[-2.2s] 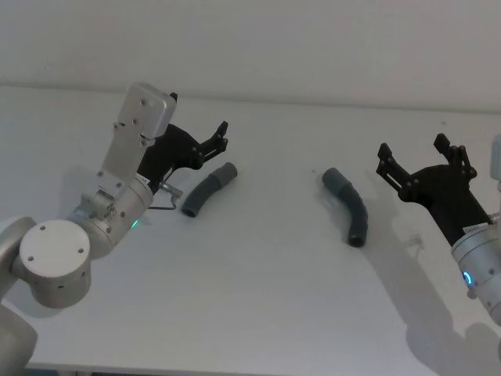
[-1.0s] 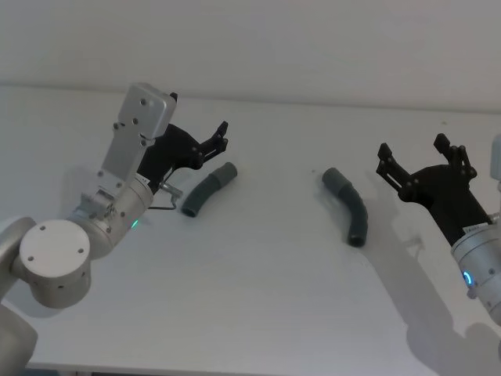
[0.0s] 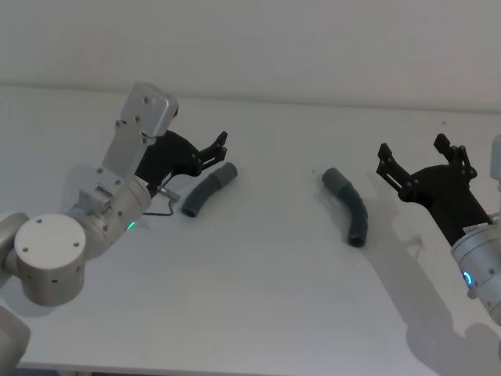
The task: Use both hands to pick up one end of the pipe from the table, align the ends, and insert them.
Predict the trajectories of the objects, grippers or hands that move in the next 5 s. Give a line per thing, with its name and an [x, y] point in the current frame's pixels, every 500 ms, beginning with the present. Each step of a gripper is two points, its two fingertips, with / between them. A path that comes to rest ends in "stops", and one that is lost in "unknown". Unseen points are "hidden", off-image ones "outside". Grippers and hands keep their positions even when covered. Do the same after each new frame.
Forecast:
robot's left gripper: [177, 106]/[224, 135] [170, 120]/[214, 151] [172, 126]/[213, 159] [176, 138]/[214, 173] [181, 147]/[217, 182] [190, 153]/[225, 186] [190, 157]/[226, 190] [191, 159]/[226, 191] [195, 163]/[228, 191] [203, 170]/[221, 185] [206, 173]/[218, 182]

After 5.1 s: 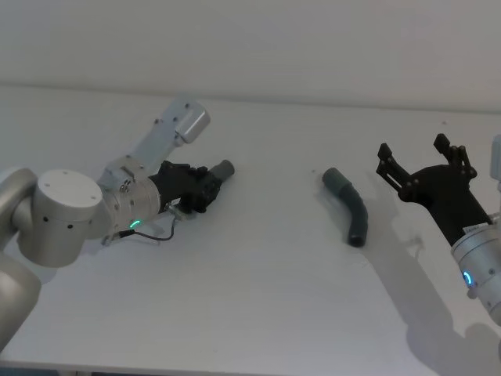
curved gray corrugated pipe: [352, 204] [352, 204] [352, 204] [352, 204] [352, 204] [352, 204] [352, 204] [350, 205] [341, 207] [336, 208] [337, 208]
robot's right gripper: [383, 146]/[437, 135] [374, 147]/[427, 135] [345, 161]/[394, 148] [330, 183]/[378, 169] [323, 198]/[369, 182] [317, 202]/[362, 185] [316, 204]/[360, 187] [315, 207]/[359, 192] [320, 206]/[350, 195] [330, 203]/[341, 200] [331, 203]/[340, 200]

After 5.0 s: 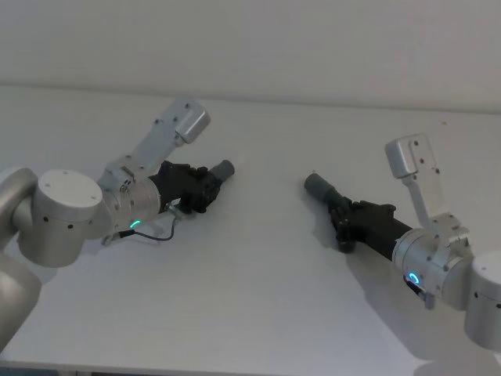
gray corrugated pipe with white connector: [210, 181] [213, 174] [218, 164] [225, 161] [229, 157] [241, 153] [242, 161] [243, 168] [246, 176] [250, 179] [247, 181]
curved gray corrugated pipe: [337, 208] [337, 194] [344, 170] [360, 146] [364, 150] [361, 167] [365, 178] [370, 190] [371, 201] [367, 206] [368, 208]
robot's left gripper: [206, 173]/[218, 183] [209, 170]/[220, 180] [215, 153]/[226, 165] [224, 151]/[232, 164] [228, 147]/[234, 162] [242, 142]/[245, 158] [249, 149]/[249, 166] [244, 157]/[243, 175] [248, 164]/[246, 182] [253, 167]/[251, 185] [250, 170]/[248, 188]
robot's right gripper: [331, 203]/[340, 200] [331, 196]/[340, 194] [336, 164]/[345, 161] [353, 143]/[361, 137] [359, 149]/[366, 142] [354, 168]/[359, 159] [353, 180]/[358, 171] [361, 191]/[366, 182] [362, 202]/[366, 193] [357, 207]/[361, 198] [358, 209]/[361, 199]

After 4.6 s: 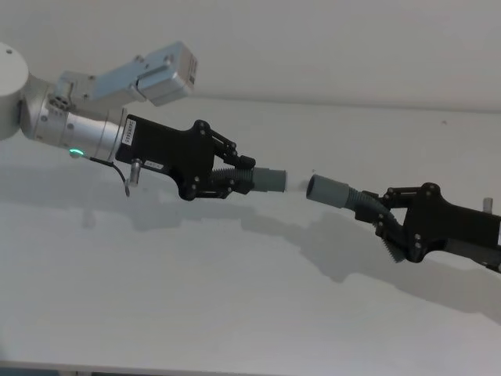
gray corrugated pipe with white connector: [250, 179] [247, 182] [249, 181] [250, 183] [243, 189] [243, 187] [246, 186] [246, 188] [249, 188] stops
curved gray corrugated pipe: [366, 207] [368, 208] [369, 210] [370, 211] [373, 210] [371, 213] [369, 219] [369, 218] [368, 220] [366, 223] [366, 224]
robot's left gripper: [253, 168]/[252, 186] [249, 170]/[247, 188] [253, 168]/[250, 186] [254, 170]/[250, 189] [246, 177]/[242, 195] [246, 175]/[242, 194] [248, 174]/[245, 193] [248, 176]/[245, 195] [251, 175]/[248, 194] stops
robot's right gripper: [357, 208]/[360, 198] [358, 210]/[361, 200] [359, 211]/[362, 201] [360, 211]/[363, 201] [363, 211]/[366, 202] [362, 214]/[365, 204] [359, 220]/[362, 210] [359, 219]/[363, 210] [359, 220]/[362, 210] [356, 224]/[360, 215] [356, 224]/[360, 215]

